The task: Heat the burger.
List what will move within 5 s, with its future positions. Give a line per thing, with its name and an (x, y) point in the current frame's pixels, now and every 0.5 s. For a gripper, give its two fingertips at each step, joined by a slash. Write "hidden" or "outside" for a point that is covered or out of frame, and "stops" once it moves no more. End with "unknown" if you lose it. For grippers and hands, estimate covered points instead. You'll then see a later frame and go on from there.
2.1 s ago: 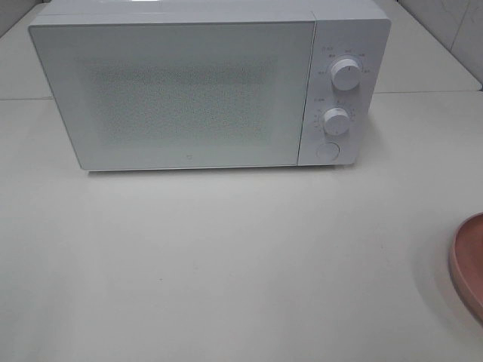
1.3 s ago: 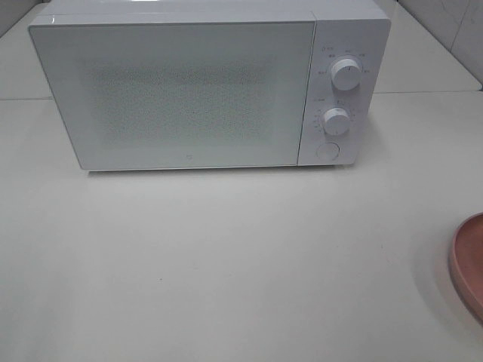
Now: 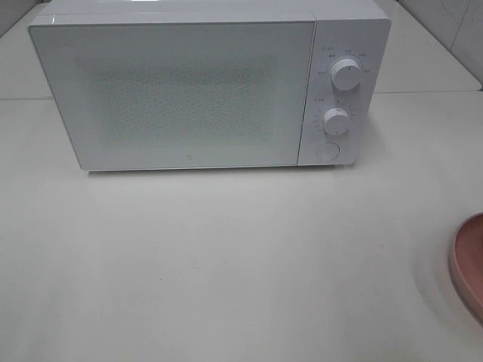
black robot gripper: outside outside (444, 78)/(452, 120) (395, 98)/(397, 136) (354, 113)/(357, 142) (354, 117)/(364, 143) (366, 124)/(374, 141) (371, 140)/(374, 150) (362, 162)/(365, 171) (356, 168)/(359, 176) (345, 160)/(348, 167)

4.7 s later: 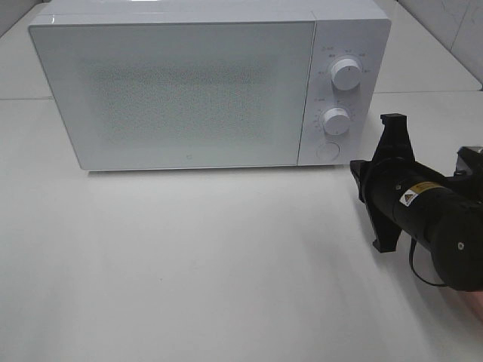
white microwave door: (183, 97) (183, 97) (183, 97) (183, 97) (182, 102) (178, 114) (168, 130) (135, 157) (102, 183) stops
black robot gripper: (352, 164)/(355, 171) (341, 158)/(343, 165) (330, 153)/(332, 160) (325, 152)/(327, 158) (324, 150)/(326, 156) (323, 149)/(325, 155) (322, 148)/(325, 154) (323, 147)/(326, 153) (325, 147)/(327, 153) (329, 150)/(331, 156) (333, 152)/(335, 158)

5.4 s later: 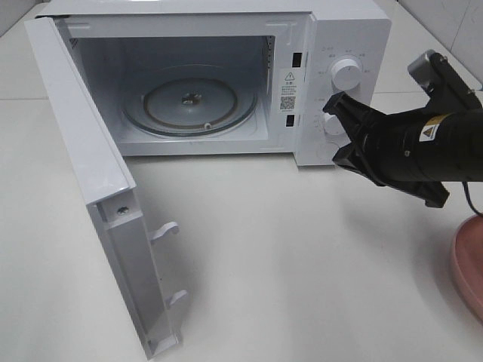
black robot gripper: (336, 155)/(338, 161) (353, 177)/(359, 190) (387, 234)/(410, 251) (405, 265)/(430, 256) (423, 266)/(449, 258) (441, 267)/(467, 259) (442, 279)/(473, 267) (427, 298)/(463, 278) (435, 299)/(463, 280) (454, 294)/(465, 282) (447, 295)/(459, 285)

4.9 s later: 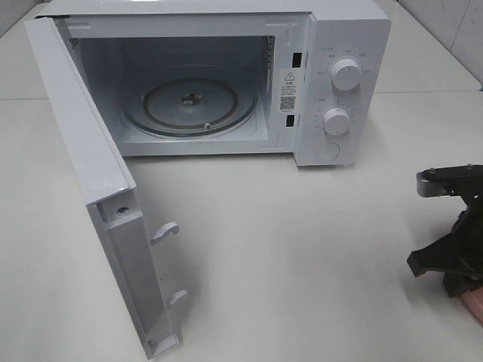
pink plate: (476, 268) (475, 270) (477, 250) (481, 221) (480, 206) (472, 204) (437, 200) (395, 189) (356, 180) (310, 174) (278, 177)
burger: hidden hidden hidden hidden hidden (480, 160) (432, 161) (368, 154) (318, 152) (272, 149) (239, 155)
black robot gripper: (451, 293)/(463, 283) (447, 300)/(459, 289) (461, 288)/(469, 277) (479, 265)/(481, 255) (481, 254)/(481, 244) (481, 247)/(481, 235) (462, 230)/(464, 218) (430, 211)/(431, 197) (399, 197)/(399, 183) (365, 191)/(365, 177) (344, 195)/(344, 182)

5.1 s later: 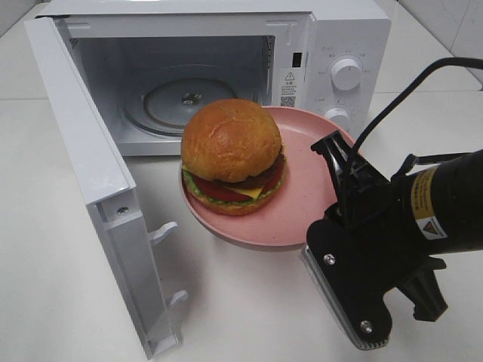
pink plate: (272, 177) (257, 166) (243, 155) (224, 141) (202, 127) (185, 116) (173, 110) (178, 103) (195, 100) (197, 95) (196, 94)
burger: (232, 157) (221, 146) (209, 136) (191, 123) (172, 108) (157, 96) (148, 91) (155, 81) (173, 78) stops
black robot gripper: (340, 196)/(340, 183) (320, 184)/(320, 171) (300, 173)/(300, 160) (272, 158)/(272, 146) (242, 141)/(242, 130) (220, 129)/(220, 118) (205, 123)/(205, 112) (202, 115)/(202, 105) (213, 112)/(213, 102) (212, 109)/(212, 97) (213, 120)/(214, 96)

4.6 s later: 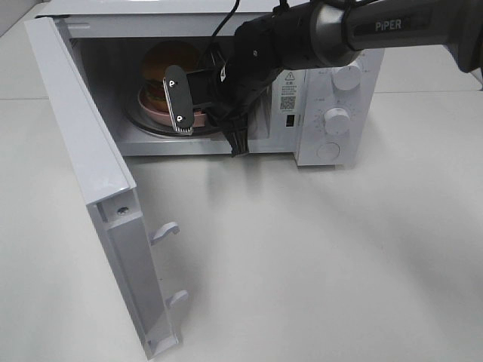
black robot gripper: (211, 108)/(211, 96) (213, 124)/(214, 97) (215, 139)/(217, 98) (221, 149)/(225, 103) (238, 150)/(251, 120) (270, 158)/(293, 147) (326, 189)/(353, 174) (359, 207)/(389, 190) outside outside outside

